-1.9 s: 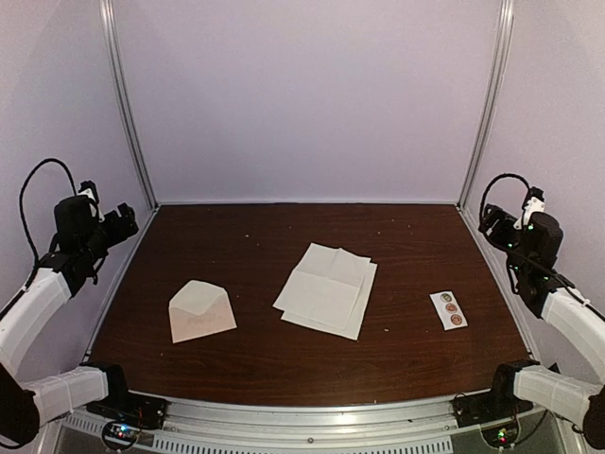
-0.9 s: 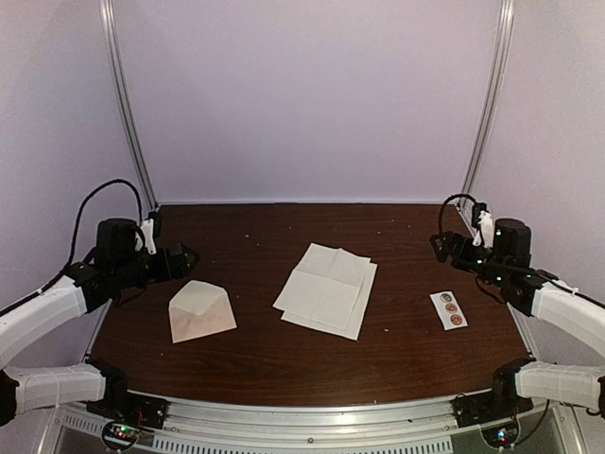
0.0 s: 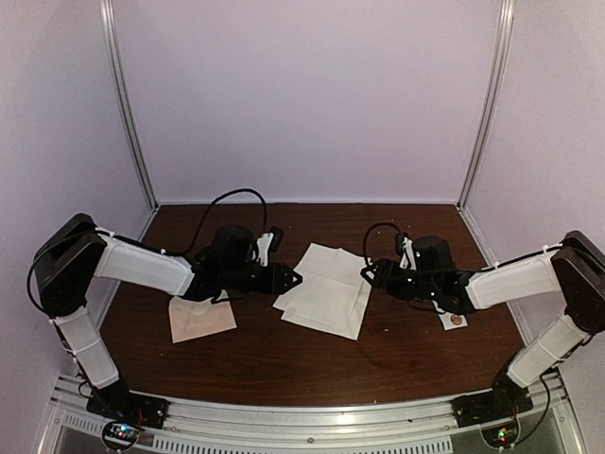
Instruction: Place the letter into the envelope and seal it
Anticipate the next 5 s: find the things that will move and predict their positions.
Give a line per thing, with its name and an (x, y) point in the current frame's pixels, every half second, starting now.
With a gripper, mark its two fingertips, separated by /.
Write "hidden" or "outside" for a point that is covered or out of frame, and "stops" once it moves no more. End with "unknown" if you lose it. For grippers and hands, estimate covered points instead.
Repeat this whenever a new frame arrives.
creased cream letter: (323, 285) (323, 285) (323, 285) (322, 299) stops
flat white paper sheet: (334, 294) (334, 294) (334, 294) (334, 305) (335, 313) stops
robot's left gripper: (293, 280)/(301, 280) (300, 295)/(307, 296) (300, 308)/(306, 309) (318, 335)/(323, 337) (324, 311)/(333, 313) (302, 298)/(310, 299) (299, 305)/(306, 306) stops
robot's right gripper: (362, 272)/(377, 280) (355, 283)/(369, 290) (350, 283)/(363, 289) (346, 284)/(358, 290) (352, 275)/(364, 280) (353, 289)/(366, 293) (350, 292)/(361, 296) (345, 291)/(355, 295) (344, 278)/(350, 283) (345, 281)/(348, 285) (340, 284)/(348, 292)

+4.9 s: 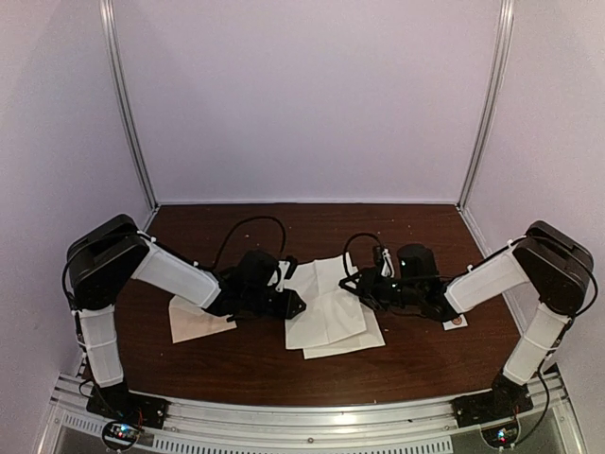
creased cream letter: (324, 303) (325, 304) (326, 302) (349, 271) (365, 243) (336, 251) (322, 258) (326, 268) (327, 263) (325, 250) (323, 237)
robot's left gripper: (299, 307)/(305, 307) (299, 307)/(305, 308) (300, 308)/(306, 309) (280, 269)/(298, 274) (266, 148)/(294, 164) (287, 210)/(305, 239) (301, 225)/(315, 258) (311, 238)/(321, 270) (308, 245)/(313, 259) (310, 252)/(311, 255) (310, 255)/(310, 256)
robot's right gripper: (340, 283)/(347, 291) (341, 283)/(350, 292) (337, 283)/(340, 286) (356, 262)/(356, 262) (370, 227)/(370, 227) (333, 235)/(333, 235) (319, 232)/(319, 232) (320, 227)/(320, 227) (322, 227)/(322, 227) (322, 229)/(322, 229) (324, 222)/(335, 222)

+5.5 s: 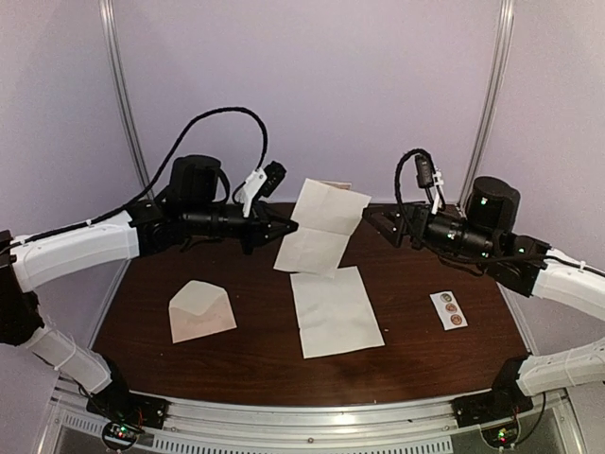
creased cream letter: (320, 225) (327, 214) (328, 230) (320, 251) (319, 252) (328, 277) (328, 286) (329, 289) (339, 254) (339, 236) (322, 233)
robot's left gripper: (297, 227)/(297, 227) (293, 214)/(293, 214) (297, 220)/(298, 227) (298, 220)/(299, 230) (299, 224)/(299, 225) (316, 252)/(316, 252) (317, 259)/(317, 259) (319, 261)/(319, 261) (318, 250)/(319, 272) (319, 254)/(319, 256) (311, 239)/(311, 239)
robot's right gripper: (364, 212)/(383, 209) (355, 219)/(362, 212) (348, 210)/(348, 210) (334, 230)/(334, 230) (331, 235)/(334, 230) (331, 239)/(340, 222) (326, 261)/(332, 251) (329, 256)/(331, 254) (348, 219)/(348, 219) (354, 206)/(354, 206) (336, 230)/(345, 219)

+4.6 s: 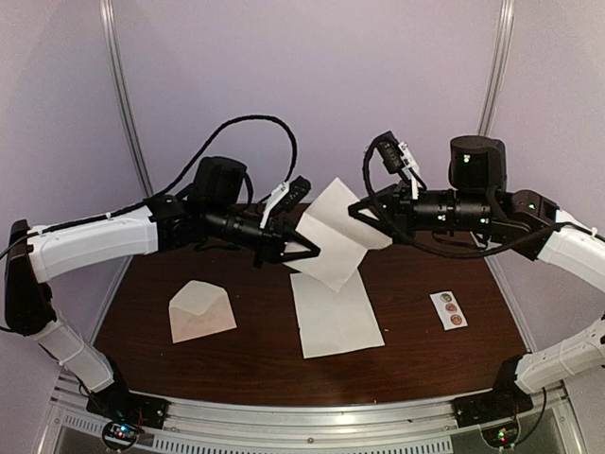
creased cream letter: (337, 235) (316, 233) (310, 230) (312, 238) (311, 242) (329, 235) (335, 248) (318, 274) (316, 276) (314, 262) (288, 189)
robot's left gripper: (318, 252)/(318, 252) (306, 232)/(307, 233) (300, 228)/(300, 228) (304, 236)/(304, 236) (305, 236)/(305, 237) (295, 214)/(297, 237) (278, 191)/(283, 217) (307, 233)/(310, 249) (314, 257)/(314, 260) (313, 254)/(313, 254) (267, 171)/(268, 172)
robot's right gripper: (349, 211)/(350, 210) (332, 235)/(344, 219) (340, 223)/(359, 201) (339, 232)/(353, 220) (334, 227)/(336, 224) (342, 223)/(342, 223) (349, 239)/(349, 239) (331, 262)/(331, 262) (331, 262)/(331, 262) (330, 249)/(339, 237) (368, 204)/(376, 196)

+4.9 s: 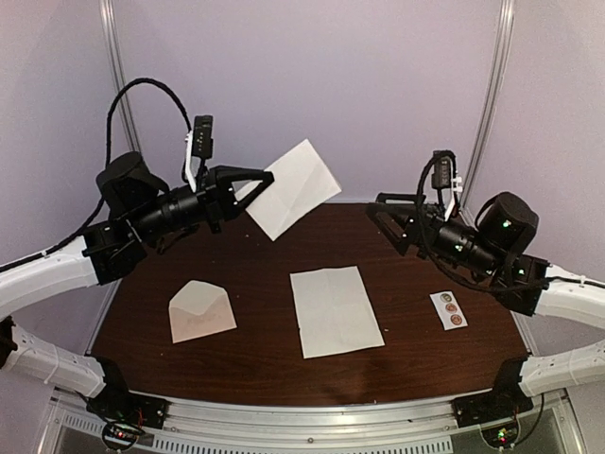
creased cream letter: (288, 190) (287, 181) (283, 174) (300, 174) (331, 187) (356, 223) (355, 228) (356, 235) (358, 236) (361, 236) (368, 238)
flat white paper sheet: (335, 313) (335, 313) (335, 313) (335, 313) (335, 313) (335, 313) (335, 313) (335, 313) (336, 313) (339, 313) (352, 314)
pink envelope: (200, 312) (200, 312) (200, 312) (200, 312) (200, 312) (200, 312) (200, 312) (205, 303) (231, 315) (263, 322) (282, 325)
robot's left gripper: (272, 176)/(272, 176) (267, 164)/(267, 164) (259, 164)/(259, 164) (261, 167)/(261, 167) (238, 248)/(259, 240) (197, 283)/(223, 267) (191, 296)/(217, 281) (204, 288)/(229, 276) (244, 303)/(270, 301) (284, 320)/(307, 322) (309, 326)/(331, 329)
robot's right gripper: (367, 208)/(377, 198) (312, 197)/(319, 194) (291, 177)/(294, 177) (296, 176)/(296, 176) (355, 193)/(355, 193) (364, 223)/(364, 223) (362, 226)/(362, 226) (363, 233)/(363, 233) (365, 235)/(365, 235) (367, 233)/(367, 233) (373, 235)/(373, 235)

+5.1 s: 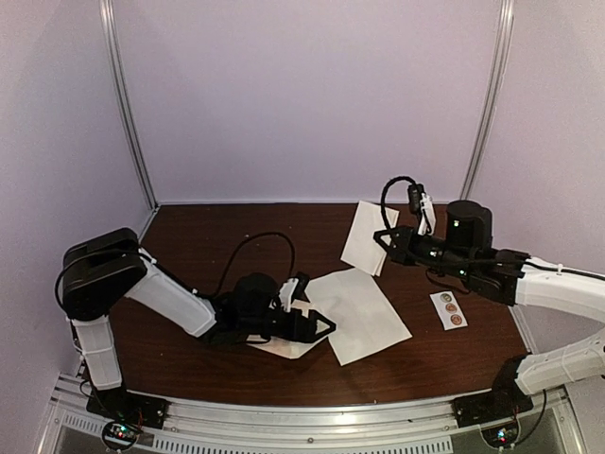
creased cream letter: (370, 238) (374, 248) (358, 284) (357, 289) (357, 292) (357, 295) (347, 309) (338, 318) (335, 325) (330, 328) (326, 328)
pink envelope: (287, 326) (287, 326) (287, 326) (287, 326) (294, 331) stops
robot's left gripper: (313, 324)/(335, 327) (279, 291)/(300, 292) (253, 306)/(269, 307) (252, 319)/(267, 320) (256, 332)/(269, 333) (261, 345)/(274, 348) (256, 324)/(269, 326) (260, 325)/(271, 328) (263, 329)/(274, 332) stops
robot's right gripper: (376, 235)/(376, 235) (382, 243)/(382, 243) (364, 280)/(364, 280) (363, 285)/(363, 285) (362, 288)/(362, 288) (362, 291)/(362, 291) (352, 306)/(352, 306) (342, 313)/(342, 313) (341, 323)/(341, 323) (337, 325)/(337, 325) (333, 328)/(333, 328)

